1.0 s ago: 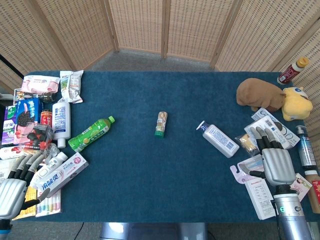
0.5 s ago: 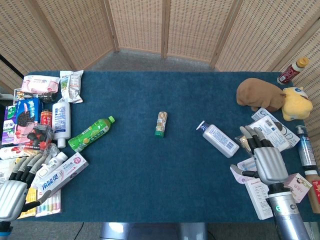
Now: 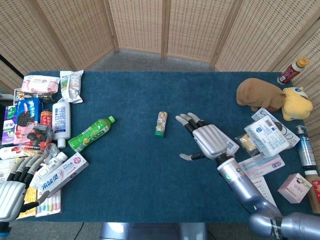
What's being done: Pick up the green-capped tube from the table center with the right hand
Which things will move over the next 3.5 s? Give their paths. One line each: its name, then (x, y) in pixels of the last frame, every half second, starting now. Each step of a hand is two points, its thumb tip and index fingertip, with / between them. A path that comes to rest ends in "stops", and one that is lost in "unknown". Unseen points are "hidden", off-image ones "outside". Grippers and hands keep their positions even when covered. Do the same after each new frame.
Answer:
green-capped tube: (161, 125) (161, 125) (161, 123) (170, 124) (179, 131) (182, 137) (184, 134) (186, 130)
right robot hand: (181, 155)/(176, 117) (154, 145)/(146, 115) (151, 146)/(143, 118) (160, 143)/(153, 117) (172, 142)/(167, 121) (176, 142)/(174, 132) (177, 138)/(177, 127) (179, 136)/(180, 123)

